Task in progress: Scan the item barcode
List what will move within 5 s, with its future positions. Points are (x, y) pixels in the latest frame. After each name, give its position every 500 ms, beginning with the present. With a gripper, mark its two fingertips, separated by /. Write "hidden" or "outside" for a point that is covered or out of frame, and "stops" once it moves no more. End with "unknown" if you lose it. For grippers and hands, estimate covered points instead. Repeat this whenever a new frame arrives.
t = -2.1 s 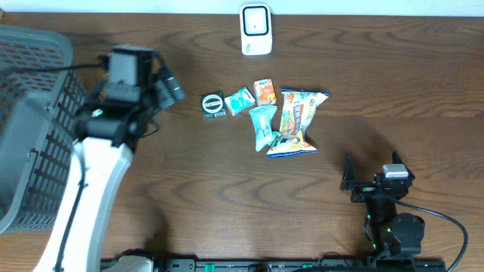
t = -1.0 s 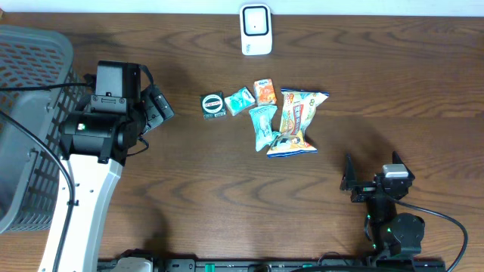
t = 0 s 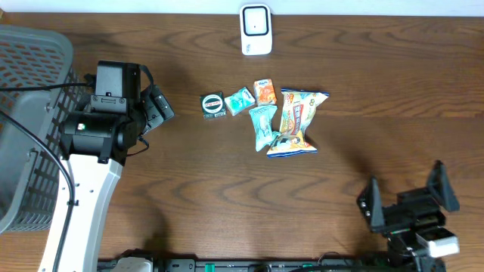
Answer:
large yellow snack bag: (297, 122) (297, 122) (297, 122) (296, 123) (294, 124) (296, 125) (299, 125) (322, 104) (325, 104) stops
robot's right gripper: (374, 176)/(435, 161) (348, 66)/(400, 38) (298, 85)/(309, 73) (309, 102)/(336, 112) (298, 104)/(318, 116) (291, 110)/(317, 119) (301, 121)/(301, 121) (321, 103)/(329, 104) (324, 99)/(331, 100) (339, 83)/(339, 83) (337, 123)/(337, 123)

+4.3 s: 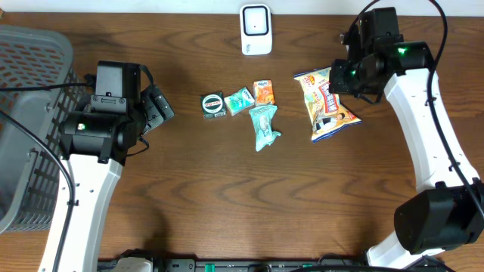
large yellow snack bag: (325, 104) (325, 105) (325, 107) (324, 116) (325, 130) (325, 135) (323, 140) (321, 145) (321, 147) (321, 147) (335, 145)
robot's right gripper: (334, 84)/(334, 84) (336, 112)/(336, 112) (345, 77)/(345, 77) (315, 103)/(315, 103) (324, 87)/(324, 87) (327, 120)/(327, 120) (320, 137)/(320, 137) (313, 155)/(315, 155) (315, 127)/(319, 127) (331, 134)/(336, 135) (348, 128)/(353, 129)

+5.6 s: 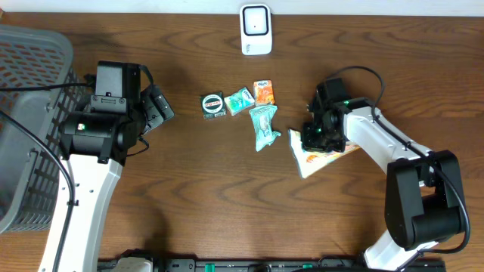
large yellow snack bag: (324, 146) (327, 142) (327, 140) (327, 139) (323, 128) (320, 117) (317, 126) (313, 141) (313, 141) (308, 134) (340, 99)
robot's right gripper: (302, 146)/(307, 146) (334, 109)/(340, 110) (328, 140)/(338, 141) (339, 105)/(339, 105) (313, 128)/(313, 128) (335, 87)/(363, 96) (322, 103)/(341, 108) (325, 110)/(352, 116) (310, 137)/(336, 145) (308, 142)/(308, 142) (341, 85)/(341, 85)

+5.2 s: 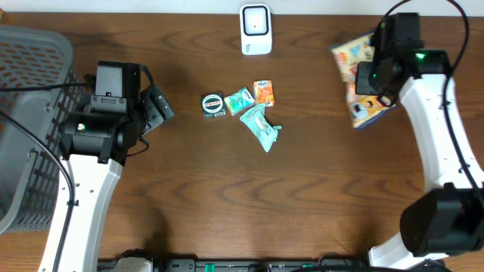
large yellow snack bag: (365, 79) (349, 121) (333, 123) (316, 124) (312, 127) (312, 128) (313, 129) (314, 129) stops
robot's right gripper: (369, 83)/(369, 83) (349, 113)/(351, 113) (302, 96)/(339, 93) (317, 101)/(317, 101) (311, 132)/(311, 132) (309, 94)/(309, 94) (310, 114)/(310, 114) (326, 131)/(328, 131) (320, 133)/(320, 133) (307, 105)/(307, 106) (298, 116)/(315, 116)

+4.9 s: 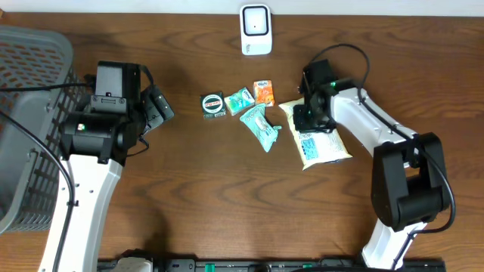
large yellow snack bag: (315, 132) (315, 131) (312, 128) (289, 78) (265, 43) (262, 44) (273, 53) (304, 85) (321, 109) (317, 116) (308, 104)
robot's right gripper: (299, 127)/(307, 126) (325, 104)/(358, 107) (319, 136)/(322, 137) (310, 86)/(310, 86) (279, 47)/(279, 47) (277, 48)/(277, 48) (305, 59)/(305, 59) (358, 106)/(358, 106) (289, 119)/(315, 99) (309, 109)/(339, 104) (312, 111)/(312, 111)

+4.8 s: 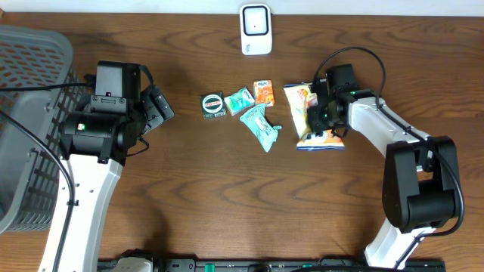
large yellow snack bag: (315, 116) (297, 86) (279, 56) (267, 30) (278, 23) (364, 42) (450, 62) (482, 70) stops
long teal pouch: (261, 127) (261, 127) (261, 127) (261, 127) (261, 127) (261, 127) (261, 127) (261, 127) (262, 128) (295, 111) (321, 123)
robot's right gripper: (309, 122)/(319, 120) (300, 51)/(300, 51) (267, 9)/(268, 9) (268, 41)/(269, 41) (282, 26)/(282, 26) (441, 47)/(476, 54) (379, 52)/(402, 66) (278, 114)/(298, 114) (262, 132)/(273, 129) (288, 121)/(288, 121) (330, 125)/(334, 124)

